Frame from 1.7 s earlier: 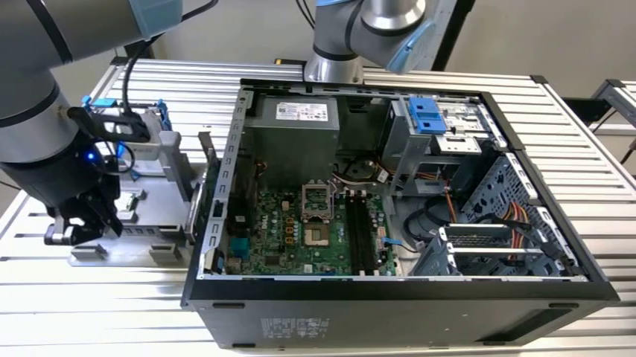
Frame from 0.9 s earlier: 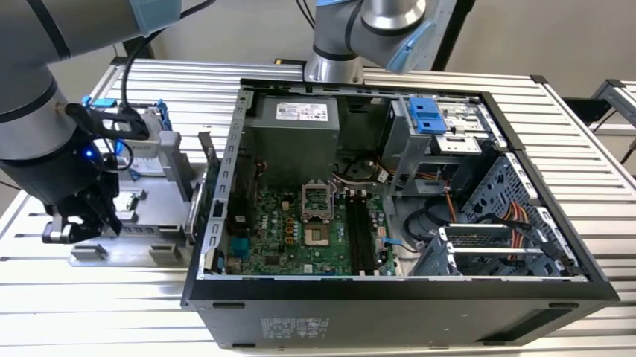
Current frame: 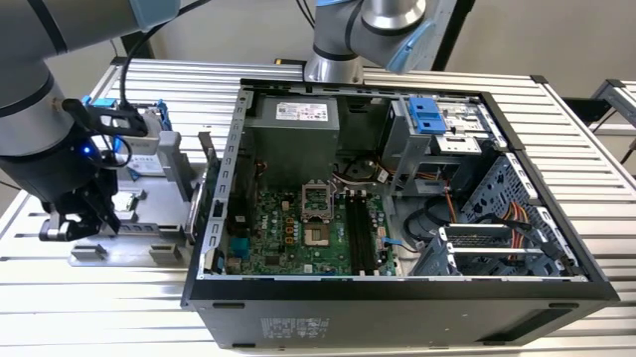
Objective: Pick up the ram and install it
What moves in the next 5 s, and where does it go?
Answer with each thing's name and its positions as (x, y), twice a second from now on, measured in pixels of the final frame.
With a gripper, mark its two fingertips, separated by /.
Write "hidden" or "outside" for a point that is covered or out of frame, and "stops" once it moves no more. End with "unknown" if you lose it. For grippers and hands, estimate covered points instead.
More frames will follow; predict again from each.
RAM stick: (116, 227) (115, 226) (114, 226) (113, 225) (112, 224) (111, 223) (110, 221) (108, 220) stops
gripper: (110, 228)/(110, 228) (109, 227)/(109, 227) (109, 227)/(109, 227) (108, 226)/(108, 226) (107, 224)/(107, 224) (106, 223)/(106, 223) (105, 222)/(105, 222) (104, 221)/(104, 221) stops

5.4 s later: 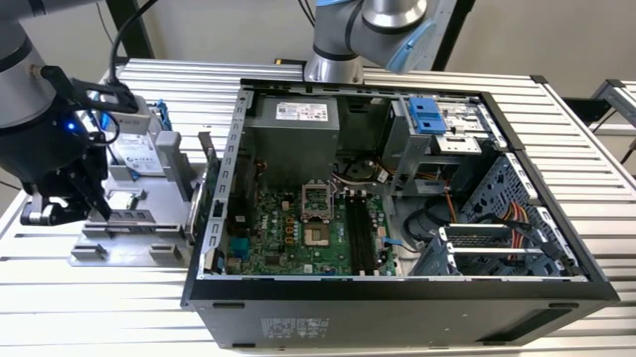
RAM stick: (104, 215) (103, 214) (102, 212) (101, 210) (100, 209) (98, 207) (97, 206) (96, 205) stops
gripper: (100, 215)/(100, 215) (99, 214)/(99, 214) (98, 212)/(98, 212) (97, 211)/(97, 211) (95, 209)/(95, 209) (94, 207)/(94, 207) (93, 206)/(93, 206) (92, 205)/(92, 205) stops

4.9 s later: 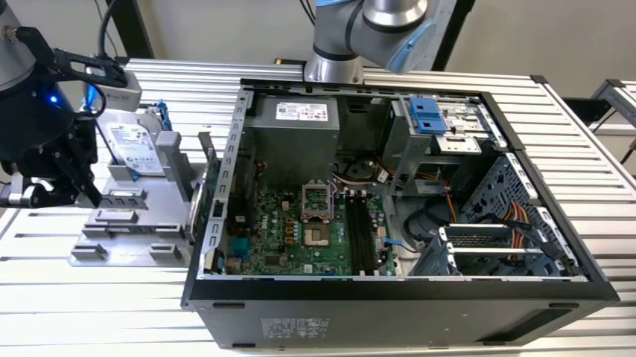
RAM stick: (94, 201) (93, 200) (93, 199) (92, 198) (91, 197) (89, 195) (88, 194) (87, 193) (85, 191) stops
gripper: (90, 202)/(90, 202) (90, 201)/(90, 201) (89, 200)/(89, 200) (88, 198)/(88, 198) (87, 197)/(87, 197) (86, 196)/(86, 196) (85, 194)/(85, 194) (84, 193)/(84, 193) (82, 191)/(82, 191) stops

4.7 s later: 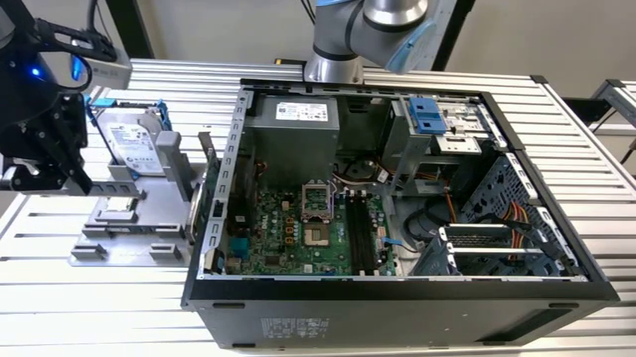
RAM stick: (84, 188) (82, 187) (81, 185) (79, 183) (77, 181) (76, 179) (74, 177) (73, 176) (71, 174) stops
gripper: (80, 188)/(80, 188) (79, 186)/(79, 186) (78, 184)/(78, 184) (76, 182)/(76, 182) (75, 181)/(75, 181) (74, 179)/(74, 179) (72, 177)/(72, 177) (71, 176)/(71, 176) stops

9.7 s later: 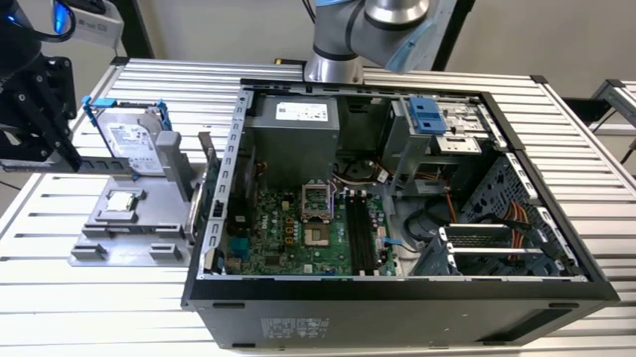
RAM stick: (68, 165) (72, 165) (76, 165) (80, 165) (84, 165) (88, 165) (91, 165) (96, 165) (102, 165) (108, 165) (113, 165)
gripper: (71, 165)/(71, 165) (75, 165)/(75, 165) (80, 165)/(80, 165) (84, 165)/(84, 165) (87, 165)/(87, 165) (91, 165)/(91, 165) (95, 165)/(95, 165) (100, 165)/(100, 165) (106, 165)/(106, 165) (112, 165)/(112, 165) (118, 165)/(118, 165)

